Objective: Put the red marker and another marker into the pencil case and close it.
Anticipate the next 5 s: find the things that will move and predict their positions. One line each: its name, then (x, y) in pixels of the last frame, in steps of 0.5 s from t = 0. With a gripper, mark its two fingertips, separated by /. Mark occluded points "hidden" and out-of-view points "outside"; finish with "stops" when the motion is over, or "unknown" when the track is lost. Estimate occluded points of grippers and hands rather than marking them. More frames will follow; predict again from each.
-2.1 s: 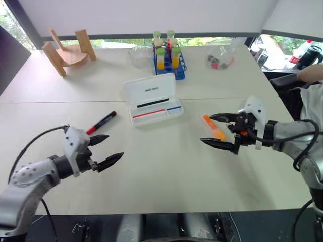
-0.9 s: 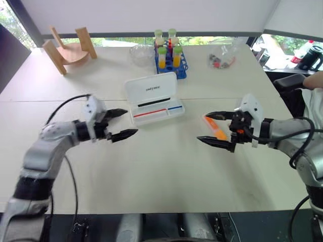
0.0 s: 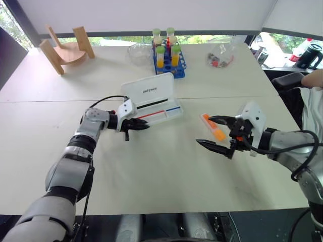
translucent white pencil case: (152, 99) (151, 120) (151, 122) (151, 122) (151, 122) (151, 122) (153, 122) (151, 122) (150, 122) stops
red and black marker: (101, 122) (101, 122) (101, 122) (101, 122) (101, 122) (98, 123) (135, 97) (152, 125) (149, 127) (147, 130) (147, 129)
orange highlighter: (213, 128) (213, 128) (213, 128) (213, 128) (215, 128) (212, 128) (215, 128) (213, 127) (212, 127) (210, 126) (200, 127)
left gripper: (148, 122)/(150, 127) (138, 141)/(139, 145) (134, 134)/(135, 146) (118, 119)/(123, 140) (95, 117)/(108, 131) (99, 123)/(102, 126) (133, 96)/(135, 102) (151, 120)/(153, 128) (143, 110)/(145, 131) (111, 118)/(116, 141) (104, 120)/(110, 144)
right gripper: (208, 118)/(196, 140) (205, 116)/(194, 139) (202, 116)/(192, 138) (199, 116)/(190, 140) (195, 118)/(190, 144) (197, 117)/(190, 143) (202, 118)/(193, 143) (205, 117)/(194, 142) (208, 117)/(195, 138) (211, 119)/(197, 129) (195, 120)/(189, 126)

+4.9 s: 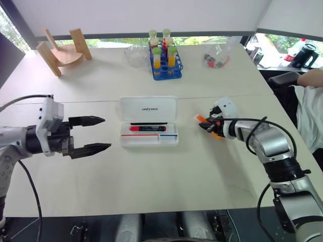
orange highlighter: (210, 127) (159, 129) (139, 138) stops
small black eraser: hidden hidden (227, 126) (227, 126) hidden hidden (225, 125) (197, 123) (170, 138) stops
left gripper: (105, 120)/(112, 145) (98, 118)/(104, 143) (96, 124)/(102, 150) (97, 121)/(105, 147) (100, 120)/(108, 146) (107, 120)/(113, 146) (111, 120)/(116, 146) (110, 118)/(116, 144) (111, 119)/(117, 145) (106, 117)/(114, 141) (90, 103)/(99, 116)
right gripper: (205, 119)/(198, 124) (154, 123)/(151, 134) (132, 133)/(129, 144) (131, 122)/(129, 139) (153, 110)/(147, 131) (204, 117)/(190, 130) (222, 123)/(218, 127) (194, 121)/(192, 125) (167, 133)/(166, 142) (166, 123)/(165, 146) (177, 105)/(171, 128)

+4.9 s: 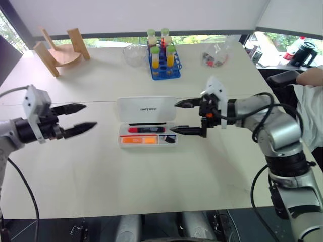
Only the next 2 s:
translucent white pencil case: (147, 122) (150, 122) (147, 129) (149, 135) (149, 135)
left gripper: (86, 106)/(97, 123) (104, 89)/(105, 91) (126, 106)/(127, 108) (136, 126)/(137, 128) (106, 122)/(106, 124)
right gripper: (174, 105)/(169, 129) (190, 103)/(181, 125) (196, 103)/(185, 125) (194, 106)/(183, 128) (197, 111)/(188, 132)

